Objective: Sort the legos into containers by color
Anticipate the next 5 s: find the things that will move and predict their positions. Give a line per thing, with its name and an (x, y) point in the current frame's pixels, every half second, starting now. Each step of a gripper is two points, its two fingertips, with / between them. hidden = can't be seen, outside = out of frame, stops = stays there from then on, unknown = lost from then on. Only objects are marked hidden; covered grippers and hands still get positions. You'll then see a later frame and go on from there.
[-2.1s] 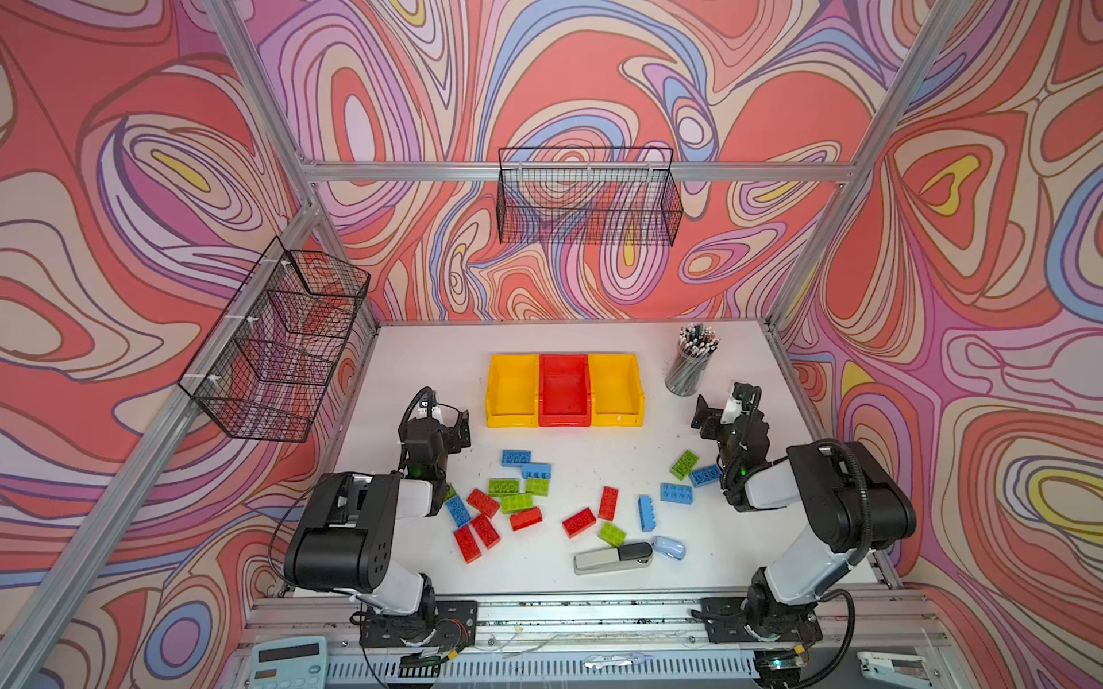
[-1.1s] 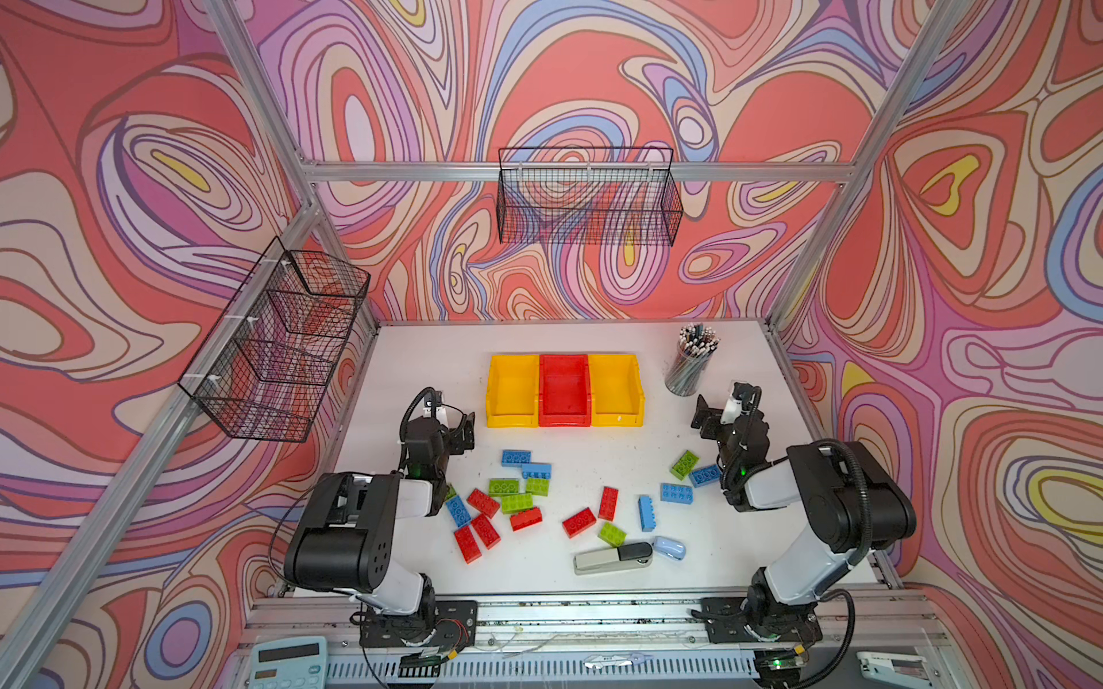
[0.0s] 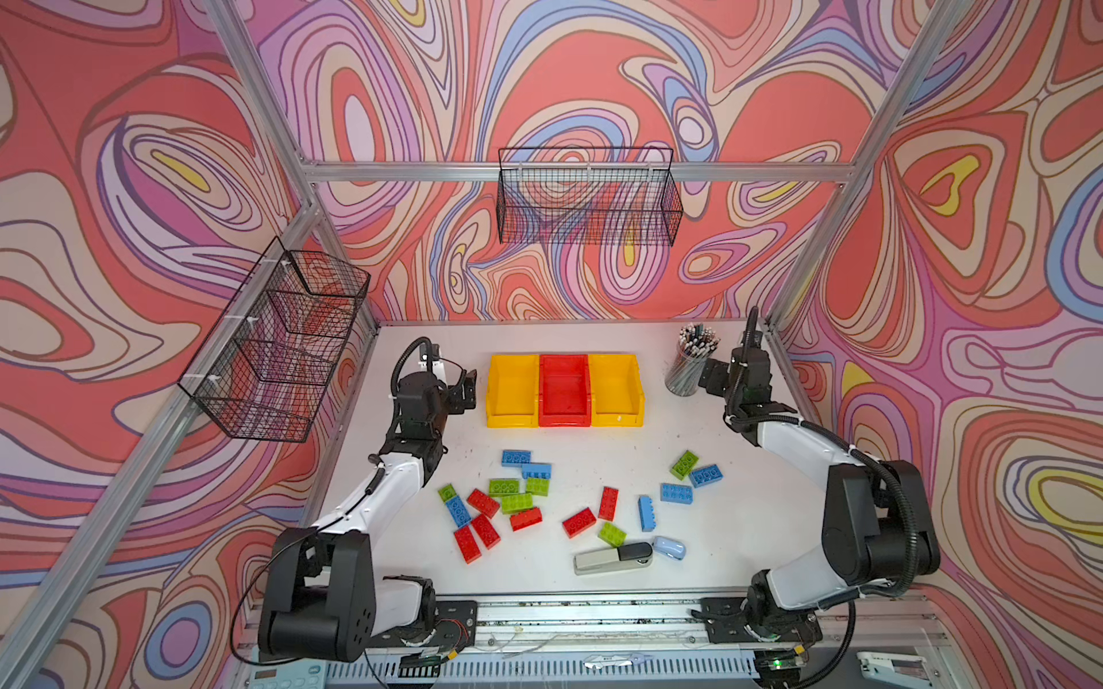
blue lego brick: (705, 474) (705, 474) (705, 474) (705, 474) (705, 474) (705, 477) (707, 482) (692, 456) (660, 400) (620, 383) (607, 382)
robot's left gripper: (425, 374)/(468, 374) (504, 402)/(547, 408) (535, 413)/(577, 424) (538, 413)/(579, 425) (538, 410)/(579, 423) (533, 409)/(575, 423) (531, 409)/(573, 423) (533, 405)/(576, 418) (526, 406)/(569, 417) (508, 408)/(551, 414) (503, 407)/(546, 412)
robot's right gripper: (708, 364)/(746, 373) (696, 424)/(728, 435) (700, 463)/(733, 479) (701, 476)/(732, 494) (704, 466)/(732, 487) (704, 459)/(727, 479) (703, 474)/(720, 490) (707, 451)/(717, 459) (657, 391)/(667, 397) (606, 374)/(616, 378) (600, 377)/(609, 380)

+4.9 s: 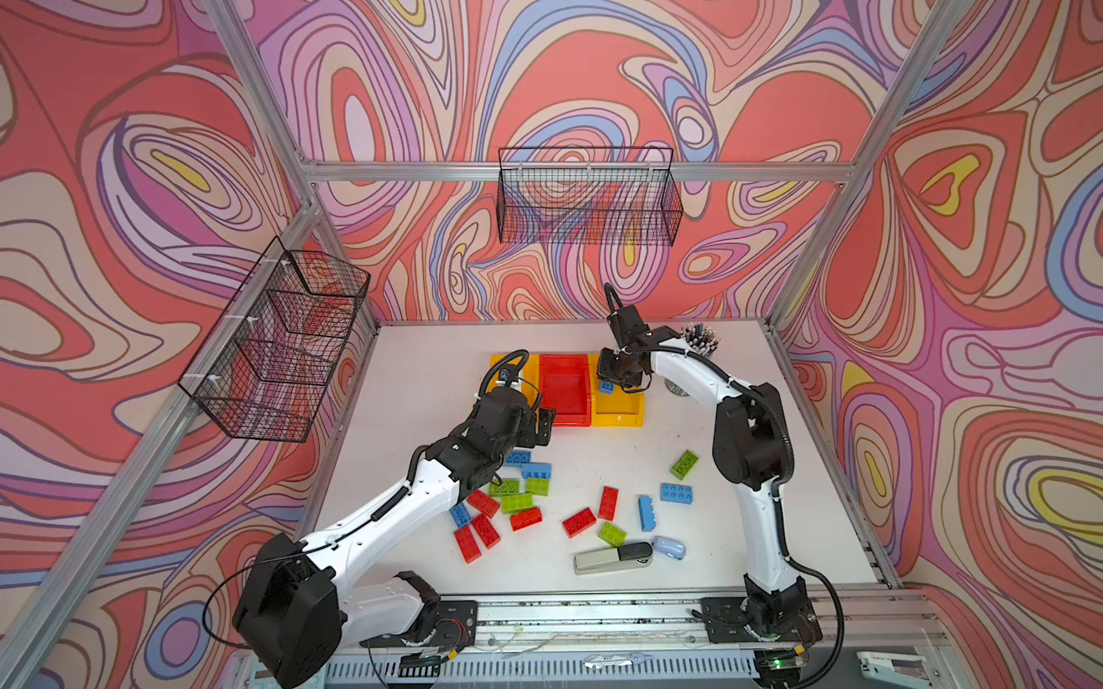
blue lego brick: (676, 493) (676, 493) (676, 493) (676, 493) (676, 493) (676, 493) (668, 468) (649, 435) (623, 397) (609, 375) (613, 377)
robot's left gripper: (503, 407)/(547, 412) (501, 406)/(545, 410) (511, 408)/(554, 413) (560, 431)/(600, 447) (576, 443)/(614, 462) (574, 444)/(613, 462) (570, 445)/(610, 463) (561, 439)/(601, 456) (540, 426)/(581, 440) (532, 420)/(573, 433) (532, 422)/(573, 435)
robot's right gripper: (600, 377)/(610, 380) (598, 381)/(615, 385) (613, 373)/(640, 379) (660, 458)/(696, 468) (663, 485)/(699, 496) (660, 489)/(691, 497) (660, 485)/(686, 490) (630, 405)/(654, 411) (604, 382)/(626, 387) (593, 367)/(618, 373) (601, 368)/(630, 374)

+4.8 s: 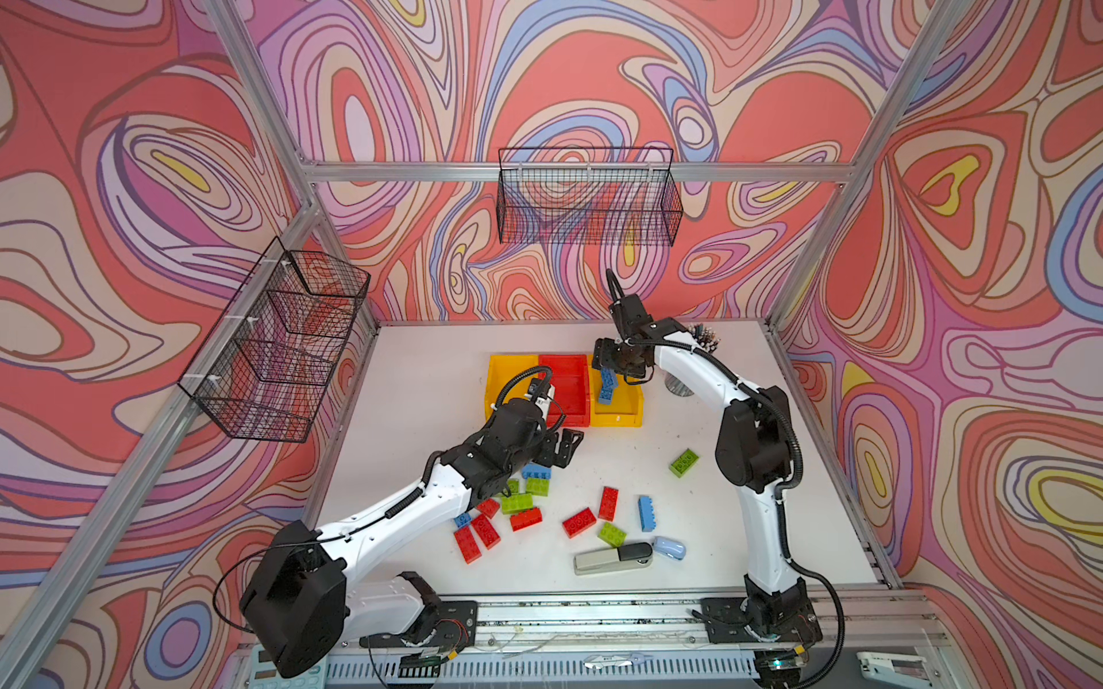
blue lego brick: (646, 512) (646, 512) (646, 512) (646, 512) (646, 512) (647, 513) (634, 477) (608, 401) (615, 382) (624, 400) (624, 400)
robot's left gripper: (533, 420)/(574, 434) (534, 428)/(575, 439) (564, 487)/(609, 507) (574, 515)/(623, 535) (549, 496)/(597, 508) (537, 488)/(583, 499) (522, 471)/(567, 477) (489, 460)/(533, 456) (479, 465)/(521, 457) (485, 458)/(527, 450) (499, 446)/(540, 441)
robot's right gripper: (593, 363)/(621, 369) (623, 387)/(653, 393) (661, 466)/(695, 472) (660, 487)/(692, 493) (646, 497)/(675, 500) (635, 515)/(661, 516) (636, 496)/(644, 496) (603, 401)/(611, 402) (606, 380)/(617, 381) (601, 373)/(633, 374) (629, 392)/(669, 394)

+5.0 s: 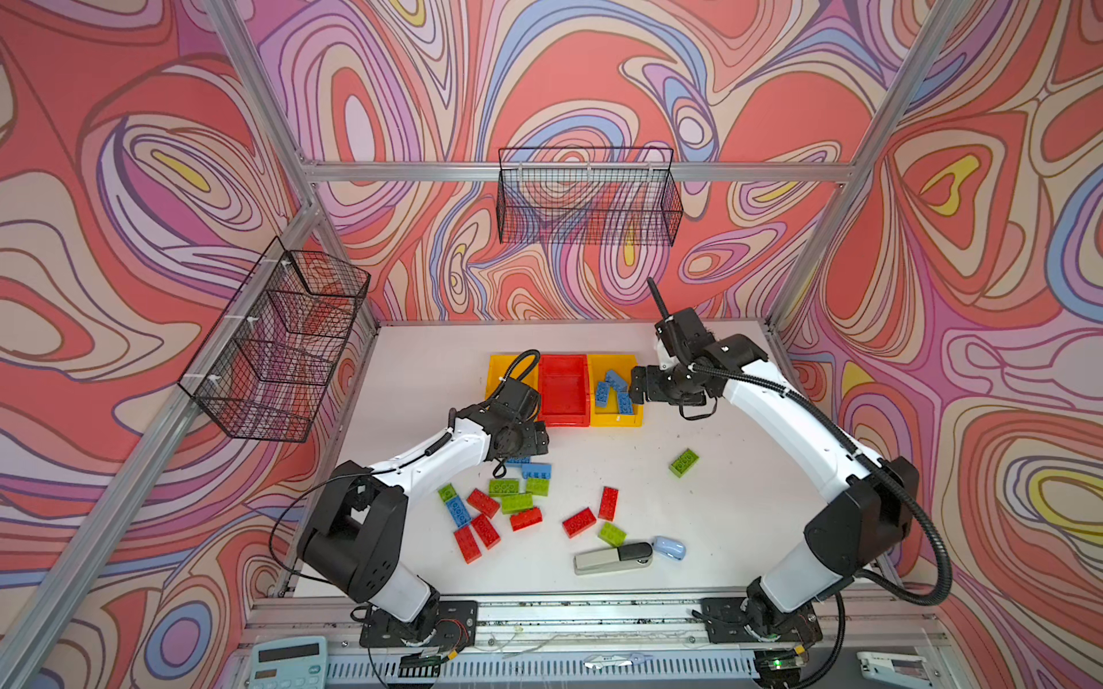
blue lego brick: (515, 456) hidden hidden hidden hidden hidden hidden hidden hidden (608, 384) (608, 384)
robot's left gripper: (500, 446)/(540, 441) (497, 453)/(533, 453) (502, 459)/(528, 460) (509, 456)/(523, 456) (510, 450)/(524, 450) (540, 425)/(555, 425) (596, 393)/(610, 393) (604, 381)/(634, 381) (589, 387)/(624, 386) (524, 441)/(561, 434) (504, 474)/(541, 463)
robot's right gripper: (630, 394)/(671, 395) (642, 401)/(684, 403) (645, 405)/(688, 407) (646, 405)/(689, 408) (658, 408)/(703, 413) (671, 417)/(717, 423) (692, 425)/(741, 435) (715, 431)/(766, 445) (722, 434)/(774, 450) (708, 439)/(758, 450) (701, 446)/(749, 455)

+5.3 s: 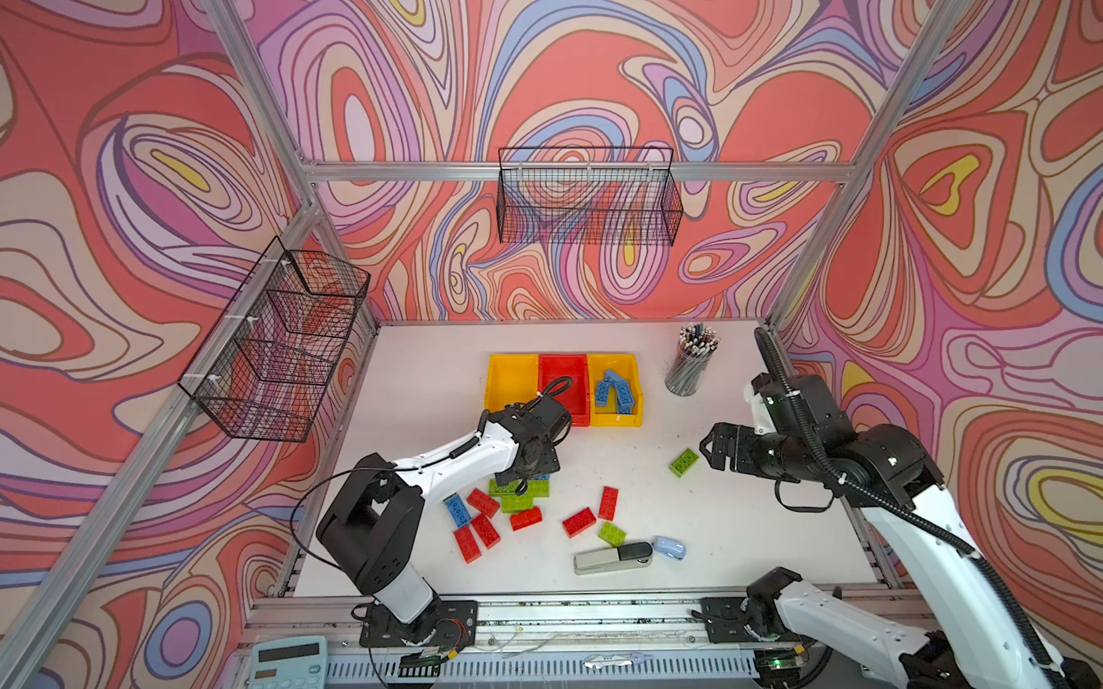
blue lego brick: (534, 472) hidden hidden hidden hidden (612, 398) stops
robot's left gripper: (510, 473)/(545, 464) (519, 474)/(546, 468) (523, 475)/(545, 471) (533, 467)/(547, 464) (557, 434)/(571, 432) (594, 392)/(608, 392) (600, 383)/(617, 383) (590, 378)/(626, 377) (508, 436)/(546, 428) (437, 519)/(464, 499) (430, 536)/(451, 516)
robot's right gripper: (702, 446)/(750, 455) (701, 445)/(749, 454) (693, 442)/(741, 451) (690, 441)/(738, 448) (694, 438)/(743, 445) (707, 438)/(757, 448) (717, 432)/(769, 446) (711, 423)/(762, 438) (675, 418)/(721, 426) (658, 418)/(702, 423) (661, 420)/(704, 425)

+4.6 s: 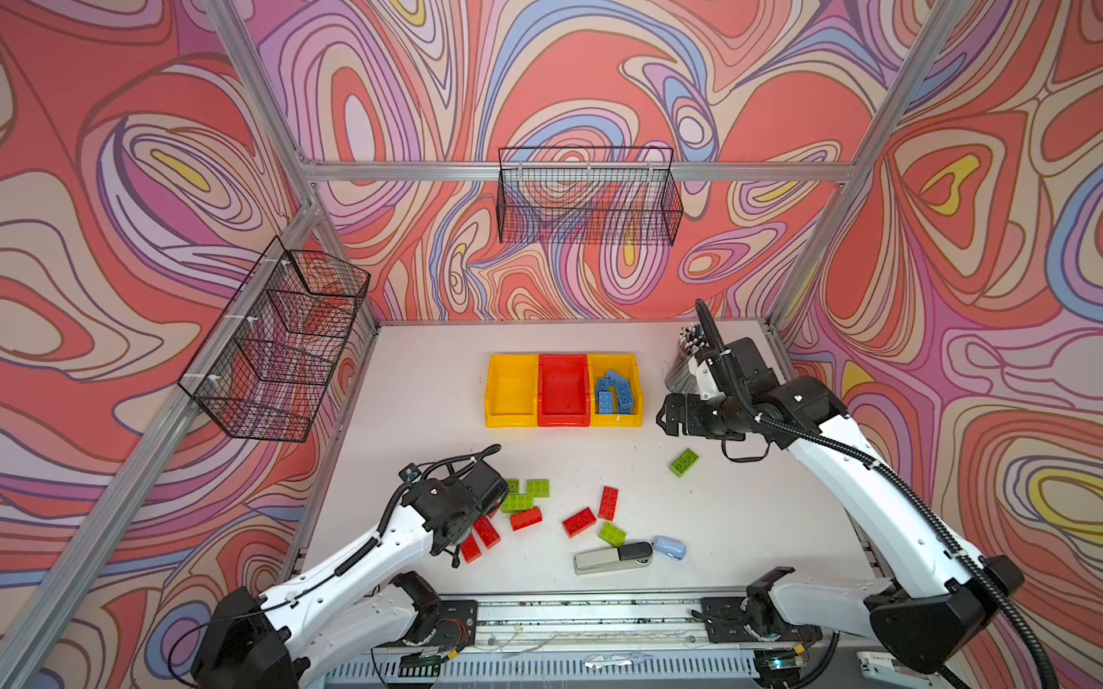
robot's left gripper: (431, 529)/(455, 508) (433, 535)/(454, 515) (444, 529)/(462, 512) (450, 524)/(461, 515) (460, 506)/(462, 504) (517, 424)/(519, 423) (578, 380)/(581, 380) (611, 364)/(613, 365) (604, 367)/(623, 369) (590, 362)/(608, 364) (493, 415)/(511, 411)
robot's right gripper: (658, 419)/(701, 424) (662, 421)/(705, 425) (663, 423)/(707, 428) (663, 422)/(706, 426) (659, 419)/(703, 423) (661, 415)/(705, 419) (674, 415)/(720, 423) (686, 414)/(734, 425) (693, 415)/(742, 429) (692, 413)/(740, 427) (672, 440)/(717, 449)

